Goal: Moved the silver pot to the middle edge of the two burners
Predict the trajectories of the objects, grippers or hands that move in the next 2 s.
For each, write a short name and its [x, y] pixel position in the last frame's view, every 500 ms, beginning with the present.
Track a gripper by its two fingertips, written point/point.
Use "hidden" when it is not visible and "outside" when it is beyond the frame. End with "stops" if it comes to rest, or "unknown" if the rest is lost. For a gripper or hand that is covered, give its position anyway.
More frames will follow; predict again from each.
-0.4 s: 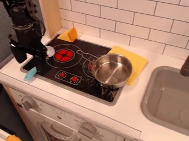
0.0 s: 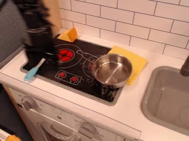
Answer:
silver pot: [111, 70] [113, 69] [114, 69] [109, 67] [96, 66]
black robot gripper: [34, 65]/[54, 69] [79, 72]/[92, 77] [125, 78]/[129, 84] [119, 80]/[123, 85] [108, 79]/[111, 83]

